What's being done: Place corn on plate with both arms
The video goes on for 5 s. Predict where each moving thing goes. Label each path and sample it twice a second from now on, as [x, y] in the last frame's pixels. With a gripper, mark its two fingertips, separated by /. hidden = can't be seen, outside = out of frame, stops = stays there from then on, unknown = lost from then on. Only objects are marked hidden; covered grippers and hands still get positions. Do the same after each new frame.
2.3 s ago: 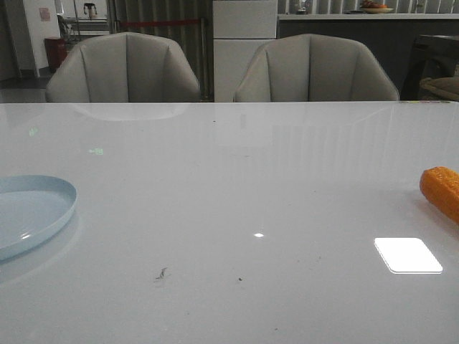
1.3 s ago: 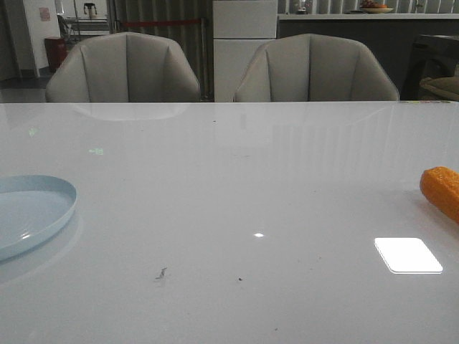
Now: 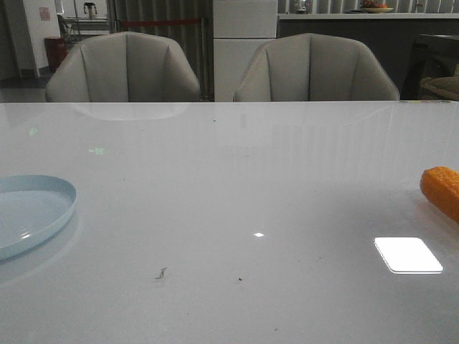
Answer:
light blue plate: [0, 217] [0, 217] [0, 217] [0, 217] [0, 217] [0, 217] [3, 216] [12, 214] [74, 173] [187, 160] [215, 193]
robot's left gripper: outside outside outside outside outside outside outside outside outside/[2, 172] [132, 162]/[140, 160] [151, 186]/[165, 182]

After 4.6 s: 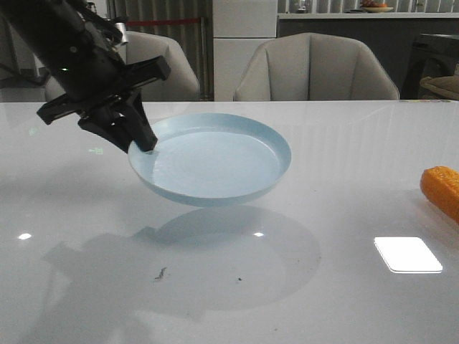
light blue plate: [210, 159] [216, 201] [218, 210] stops
orange corn cob: [453, 197] [453, 197] [453, 197] [453, 197] [453, 197] [453, 197] [453, 197] [453, 197] [453, 197] [454, 198] [443, 171]
robot's left gripper: [146, 160]/[154, 158] [150, 196]/[166, 192] [131, 189]/[164, 185] [113, 79]/[145, 82] outside outside outside outside outside stops
robot's right gripper: outside outside outside outside outside outside outside [427, 171]/outside [433, 204]/outside [432, 215]/outside [432, 210]/outside

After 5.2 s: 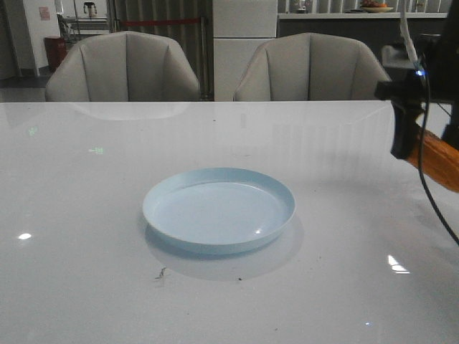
orange corn cob: [438, 158] [296, 85] [239, 156] [226, 180] [218, 195] stops
robot's right gripper: [406, 170]/[445, 174] [260, 86]/[293, 91] [196, 177]/[231, 178] [188, 179]/[228, 180] [189, 133]/[227, 134] outside outside outside outside outside outside

